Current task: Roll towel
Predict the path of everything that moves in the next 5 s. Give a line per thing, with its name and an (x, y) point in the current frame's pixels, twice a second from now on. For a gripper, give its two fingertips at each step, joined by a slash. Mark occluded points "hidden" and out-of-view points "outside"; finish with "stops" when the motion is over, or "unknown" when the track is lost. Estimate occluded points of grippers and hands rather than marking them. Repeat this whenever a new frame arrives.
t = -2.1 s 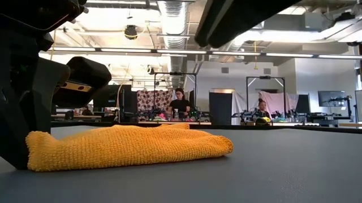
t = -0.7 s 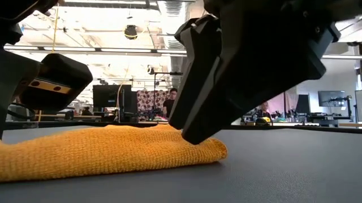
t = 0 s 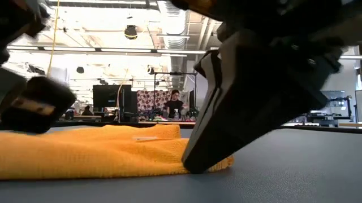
orange towel: (104, 153) (93, 137) (88, 131) (87, 132) (87, 133) (87, 133) (86, 133) (82, 134) (77, 133) (80, 126) (84, 121)
robot's right gripper: (183, 196)/(181, 191) (192, 177)/(192, 177) (165, 70)/(162, 81) (187, 103)/(165, 120) (210, 184)/(184, 172) (183, 148)/(168, 141) (195, 173)/(177, 160) outside outside (182, 185)/(182, 186) (188, 178)/(190, 181)

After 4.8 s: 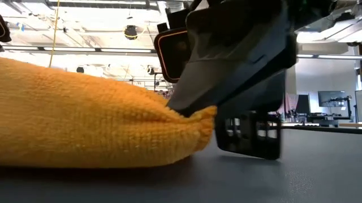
orange towel: (83, 118) (86, 126) (89, 134) (92, 143) (96, 145) (96, 145) (96, 145) (99, 148) (106, 149) (101, 153) (88, 155)
robot's left gripper: outside outside outside outside outside outside (28, 45)/outside outside outside outside outside
robot's right gripper: (181, 166)/(182, 170) (173, 194)/(174, 197) outside outside outside outside outside outside outside (240, 169)/(247, 174) (235, 11)/(219, 29)

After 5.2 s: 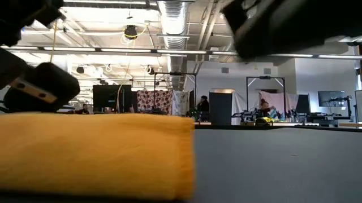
orange towel: (83, 155) (74, 147) (68, 143) (66, 146) (64, 146) (66, 137) (67, 129) (70, 129) (74, 130) (74, 129) (76, 133)
robot's left gripper: outside outside outside outside outside outside outside outside outside outside (53, 106)/(53, 106)
robot's right gripper: (247, 72)/(217, 78) (156, 183)/(133, 132) (139, 153)/(129, 117) outside/(98, 161) (119, 201)/(119, 200) (105, 144)/(105, 145) (139, 169)/(139, 170) outside outside outside outside

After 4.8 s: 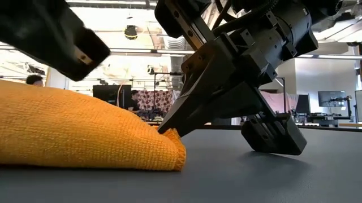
orange towel: (74, 129) (80, 139) (80, 136) (80, 136) (80, 136) (80, 137) (80, 138) (80, 134) (80, 129) (80, 124) (83, 127)
robot's left gripper: (67, 61)/(67, 61) (25, 150)/(25, 150) (28, 157)/(28, 157) (21, 167)/(21, 167) (23, 167)/(23, 167) (25, 168)/(25, 168) (18, 170)/(18, 170) (17, 167)/(17, 167) (35, 140)/(35, 140) (18, 151)/(18, 151) (42, 150)/(42, 150)
robot's right gripper: outside outside (182, 163)/(188, 168) (177, 40)/(172, 49) (172, 86)/(162, 85) (172, 165)/(143, 125) (148, 166)/(134, 134) (146, 165)/(146, 163) (116, 142)/(116, 143) (122, 125)/(122, 126) (127, 140)/(127, 141)

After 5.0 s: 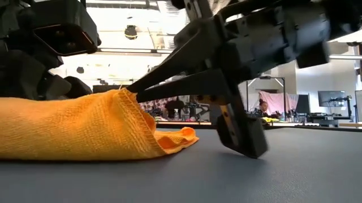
orange towel: (83, 127) (84, 126) (91, 123) (92, 125) (96, 129) (99, 130) (101, 132) (102, 131) (105, 130) (115, 127) (118, 130)
robot's left gripper: (42, 150)/(42, 150) (44, 151)/(44, 151) (98, 83)/(98, 83) (83, 84)/(83, 84) (96, 116)/(96, 116) (103, 120)/(103, 120) (94, 129)/(94, 129) (93, 129)/(93, 129) (93, 129)/(93, 129) (111, 125)/(111, 125) (119, 122)/(119, 122)
robot's right gripper: (127, 140)/(127, 141) (159, 171)/(160, 172) (174, 189)/(175, 190) (173, 188)/(174, 189) (172, 187)/(176, 192) (170, 185)/(176, 192) (164, 168)/(173, 178) (189, 141)/(206, 158) (184, 26)/(182, 47) (159, 105)/(156, 94) (160, 148)/(156, 131)

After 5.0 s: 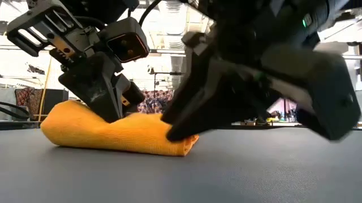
orange towel: (118, 130) (118, 128) (126, 129) (142, 130) (153, 128) (158, 128) (163, 127) (168, 128) (177, 129) (200, 130) (200, 130)
robot's left gripper: (119, 122)/(119, 122) (135, 103)/(135, 103) (137, 74)/(137, 74) (98, 74)/(98, 74) (96, 70)/(96, 70) (102, 68)/(102, 68) (148, 87)/(148, 87) (156, 104)/(156, 104) (165, 126)/(165, 126) (180, 117)/(180, 117) (182, 118)/(182, 118)
robot's right gripper: (160, 148)/(156, 131) (153, 143)/(155, 139) (146, 146)/(146, 146) (134, 139)/(134, 139) (156, 141)/(157, 141) (171, 161)/(171, 161) (184, 168)/(184, 168) (198, 178)/(198, 178) (188, 168)/(197, 179) (246, 138)/(255, 144) (209, 81)/(215, 91)

